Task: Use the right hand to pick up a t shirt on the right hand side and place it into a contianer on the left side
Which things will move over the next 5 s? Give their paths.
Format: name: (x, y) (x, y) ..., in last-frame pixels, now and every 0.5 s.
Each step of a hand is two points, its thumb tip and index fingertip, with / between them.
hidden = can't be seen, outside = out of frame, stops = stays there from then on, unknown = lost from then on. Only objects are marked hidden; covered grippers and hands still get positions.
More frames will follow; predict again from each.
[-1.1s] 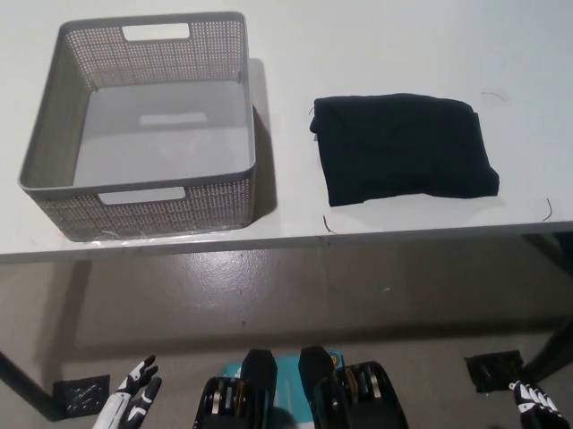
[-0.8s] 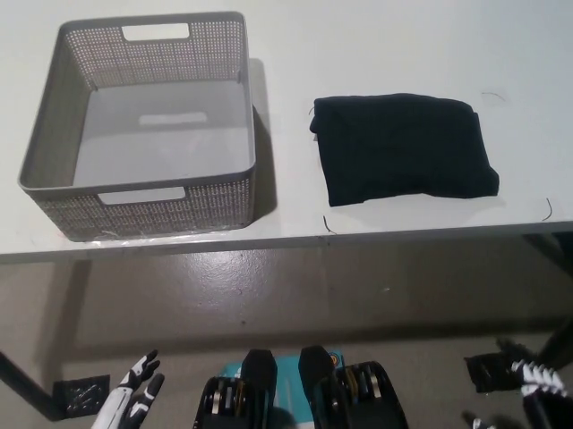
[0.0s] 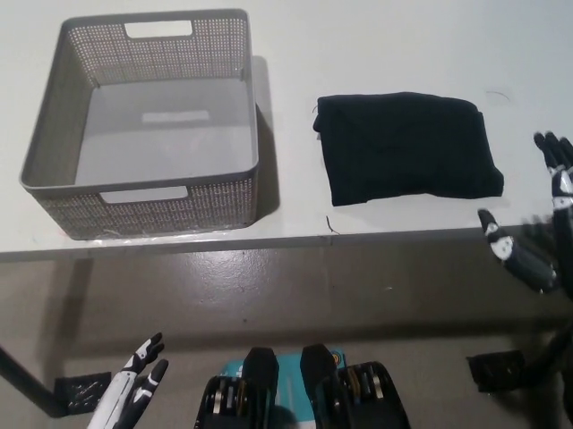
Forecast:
left hand: (165, 362)/(160, 335) (167, 362)/(162, 335) (169, 362)/(163, 335) (170, 363)/(165, 335) (172, 363)/(168, 334) (174, 361)/(170, 331) (176, 359)/(171, 329) (176, 357)/(172, 327) (176, 354)/(174, 324) (178, 352)/(176, 323) (178, 349)/(175, 320)
right hand: (483, 213)/(538, 137) (462, 185)/(511, 111) (434, 190)/(476, 121) (407, 209)/(447, 143) (384, 200)/(422, 132) (374, 199)/(411, 127) (383, 201)/(417, 132) (408, 199)/(432, 140) (408, 186)/(416, 123) (400, 184)/(404, 128) (423, 163)/(433, 129)

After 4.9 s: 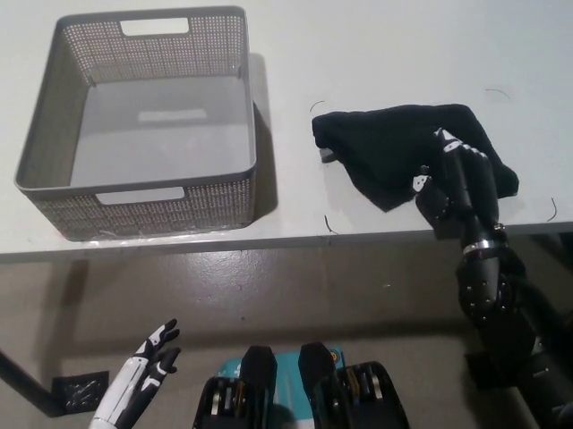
black t-shirt: (415, 153) (409, 148) (383, 46) (336, 43) (244, 72) (180, 111) (154, 116) stops
left hand: (178, 349)/(175, 321) (179, 347)/(176, 318) (178, 346)/(176, 319) (194, 358)/(192, 329) (214, 360)/(212, 330) (259, 365)/(255, 334) (283, 365)/(282, 332) (268, 368)/(266, 338) (250, 375)/(246, 349) (214, 391)/(210, 367) (198, 390)/(196, 365)
right hand: (424, 169)/(432, 134) (423, 140)/(439, 111) (400, 5)/(418, 0) outside (251, 0)/(264, 0) (171, 0)/(186, 0) (148, 4)/(164, 0) (175, 83)/(199, 28) (333, 189)/(364, 97) (479, 334)/(519, 237) (523, 427)/(555, 372)

